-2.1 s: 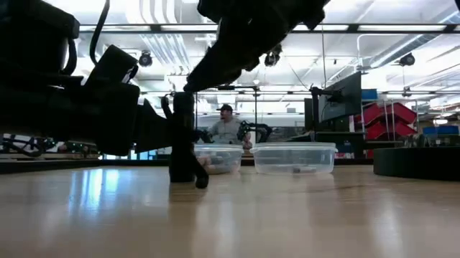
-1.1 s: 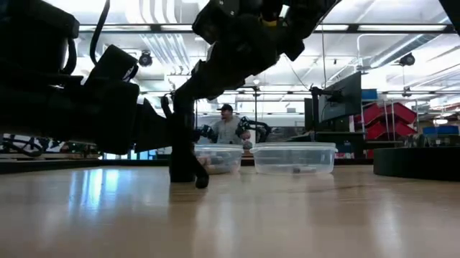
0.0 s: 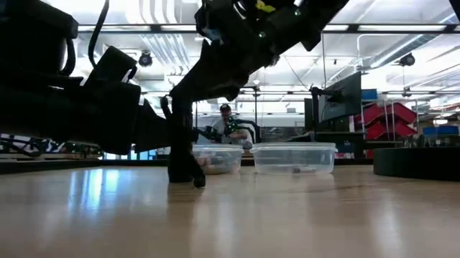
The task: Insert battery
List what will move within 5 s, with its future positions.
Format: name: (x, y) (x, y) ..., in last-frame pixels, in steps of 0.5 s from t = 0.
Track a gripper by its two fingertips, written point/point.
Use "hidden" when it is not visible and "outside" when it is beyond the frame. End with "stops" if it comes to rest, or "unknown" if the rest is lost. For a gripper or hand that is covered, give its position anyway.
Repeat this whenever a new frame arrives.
right gripper: (172, 95)/(180, 97) (171, 94)/(183, 97) (182, 81)/(180, 90) (179, 100)/(180, 104) (178, 97)/(177, 101) (191, 121)/(191, 118) (185, 112)/(187, 112) (179, 103)/(182, 106) (174, 97)/(179, 102) (172, 99)/(180, 105) (170, 102)/(182, 107)

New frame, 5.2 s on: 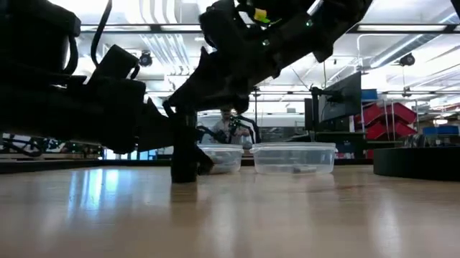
black flashlight with wrist strap: (185, 138) (195, 136) (209, 135) (237, 132) (249, 132) (249, 132) stops
left gripper: (198, 136)/(203, 135) (211, 137)/(214, 135) (227, 135)/(229, 133) (257, 129)/(254, 128) (272, 128)/(266, 128) stops
right gripper: (169, 103)/(183, 108) (186, 92)/(190, 88) (206, 81)/(201, 73) (239, 74)/(227, 78) (260, 71)/(239, 76) (257, 75)/(238, 78) (256, 78)/(237, 80) (256, 84)/(239, 84) (255, 88)/(239, 87) (251, 88)/(241, 88) (246, 89)/(245, 91)

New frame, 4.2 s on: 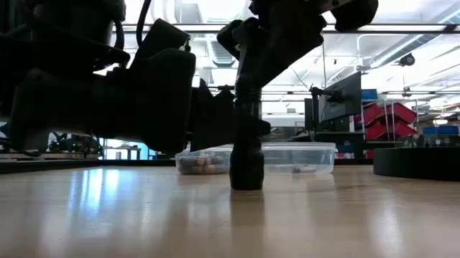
black flashlight with wrist strap: (247, 132) (246, 132) (245, 133) (244, 133) (245, 134) (246, 134) (268, 132) (273, 132) stops
left gripper: (270, 128)/(264, 128) (269, 129)/(264, 129) (268, 129)/(263, 129) (265, 131)/(261, 131) (266, 132)/(261, 132) (267, 132)/(262, 132) (292, 130)/(282, 131) (298, 130)/(287, 131) stops
right gripper: (254, 88)/(239, 87) (249, 88)/(243, 89) (244, 89)/(247, 92) (238, 97)/(251, 99) (250, 75)/(261, 71) (265, 73)/(246, 76) (287, 79)/(256, 85) (291, 96)/(266, 95) (282, 90)/(259, 93) stops

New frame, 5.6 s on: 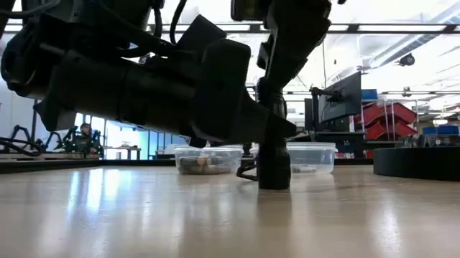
right gripper: (273, 90)/(267, 88) (264, 96)/(274, 96) (265, 101)/(273, 99) (267, 105)/(269, 101) (268, 109)/(264, 102) (264, 110)/(275, 107) (277, 88)/(275, 80) (268, 64)/(247, 67) (270, 77)/(253, 77) (271, 90)/(260, 88) (268, 101)/(264, 96)

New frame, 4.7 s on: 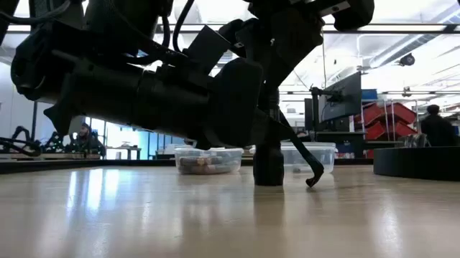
right gripper: (271, 90)/(262, 89) (267, 108)/(265, 101) (261, 100)/(270, 99) (265, 99)/(258, 96) (275, 98)/(253, 95) (270, 95)/(258, 94) (261, 91)/(263, 93) (252, 81)/(260, 86) (268, 89)/(253, 90) (278, 101)/(255, 97) (272, 105)/(260, 99)

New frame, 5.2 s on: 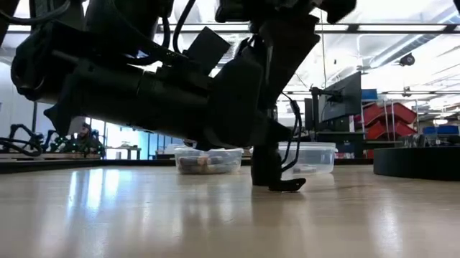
right gripper: (267, 107)/(262, 100) (261, 98)/(269, 97) (267, 82)/(250, 83) (277, 95)/(253, 93) (273, 101)/(258, 97) (265, 102)/(265, 98) (263, 88)/(259, 88) (270, 79)/(246, 80) (275, 93)/(254, 89) (271, 94)/(257, 90) (267, 95)/(259, 91)

